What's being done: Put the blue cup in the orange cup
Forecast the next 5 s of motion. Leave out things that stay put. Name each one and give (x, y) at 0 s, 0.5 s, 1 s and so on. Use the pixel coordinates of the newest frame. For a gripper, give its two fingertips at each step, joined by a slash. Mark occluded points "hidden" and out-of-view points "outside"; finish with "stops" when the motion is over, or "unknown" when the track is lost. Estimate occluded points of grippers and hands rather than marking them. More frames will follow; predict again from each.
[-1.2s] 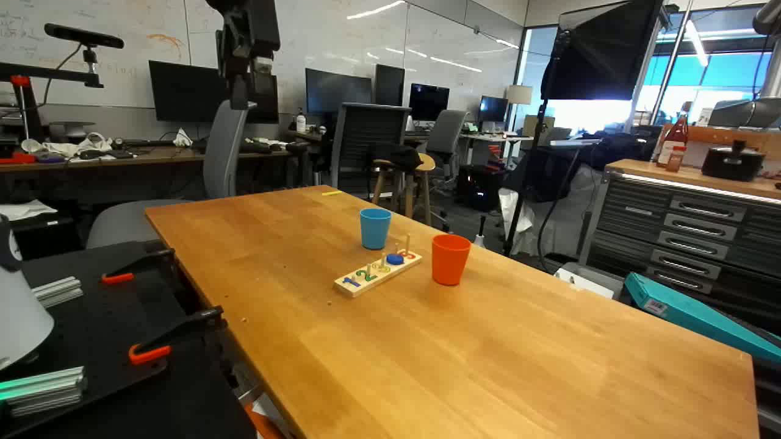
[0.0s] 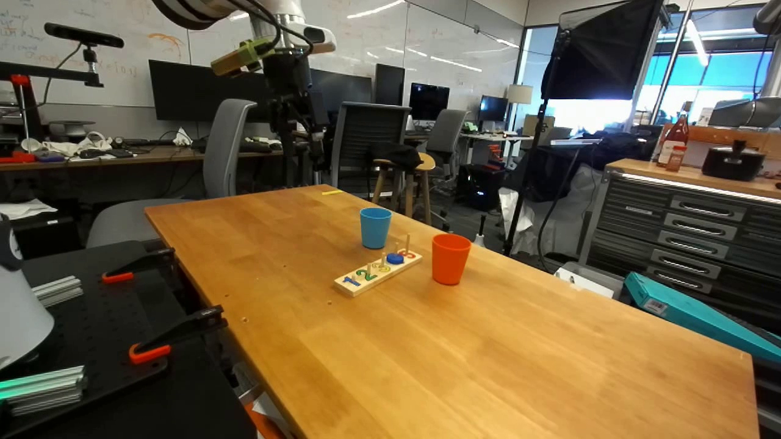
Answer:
blue plastic cup: (375, 228) (375, 228) (376, 227) (380, 227) (384, 227) (393, 222) (427, 197) (457, 186) (459, 208) (456, 214) (453, 232)
gripper: (317, 155)/(291, 156) (352, 180)/(328, 179) (373, 207)/(352, 205) (382, 223)/(365, 219) (387, 217)/(381, 216) (391, 219)/(390, 218) (422, 182)/(420, 182) (457, 176)/(456, 176) (457, 207)/(455, 207) stops

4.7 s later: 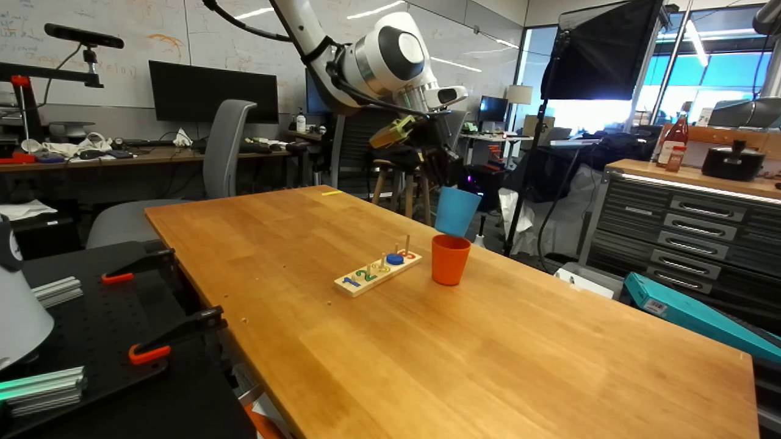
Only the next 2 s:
blue plastic cup: (456, 212) (452, 242) stops
gripper: (455, 204)/(453, 204) (461, 203)/(452, 203) (446, 197)/(425, 194) (410, 159)/(385, 155) (412, 123)/(385, 122)

